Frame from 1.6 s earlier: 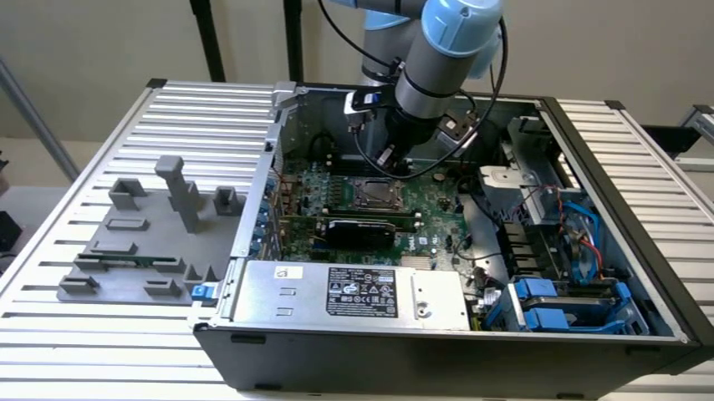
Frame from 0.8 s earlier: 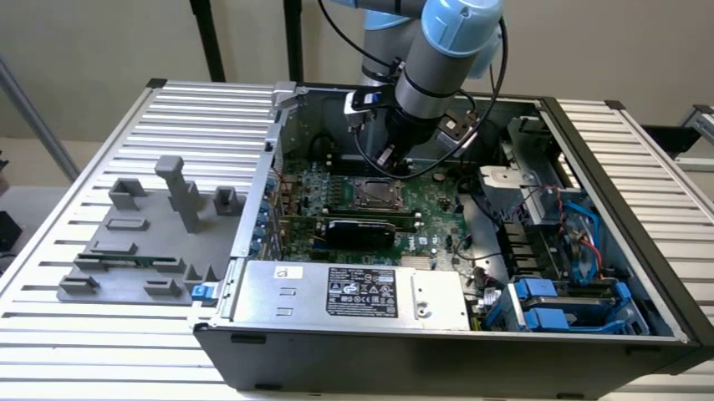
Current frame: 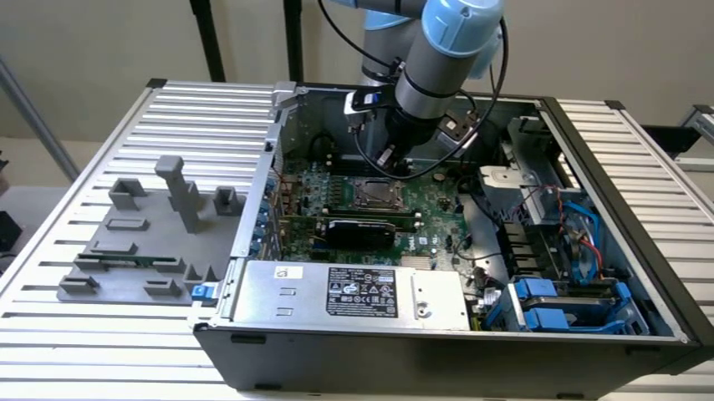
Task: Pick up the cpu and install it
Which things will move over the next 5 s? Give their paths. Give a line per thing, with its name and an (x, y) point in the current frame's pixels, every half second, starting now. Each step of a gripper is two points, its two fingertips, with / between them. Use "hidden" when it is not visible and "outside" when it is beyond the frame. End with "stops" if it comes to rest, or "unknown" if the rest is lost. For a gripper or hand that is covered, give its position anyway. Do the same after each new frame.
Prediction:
gripper: (387, 173)/(387, 173) (388, 175)/(388, 175) (388, 179)/(388, 179) (389, 183)/(389, 182) (390, 185)/(390, 185) (388, 188)/(389, 188) (380, 190)/(381, 190) (372, 191)/(373, 191) (366, 192)/(367, 191) (360, 191)/(361, 191) (358, 193)/(359, 192)

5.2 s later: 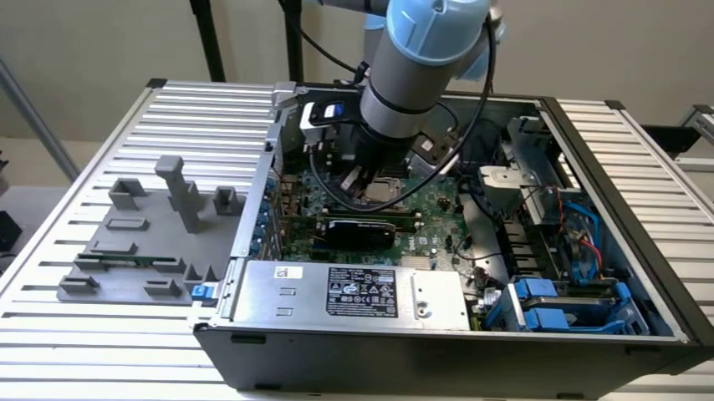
gripper: (358, 194)/(358, 194) (355, 197)/(356, 197) (353, 200)/(354, 200) (351, 203)/(352, 202) stops

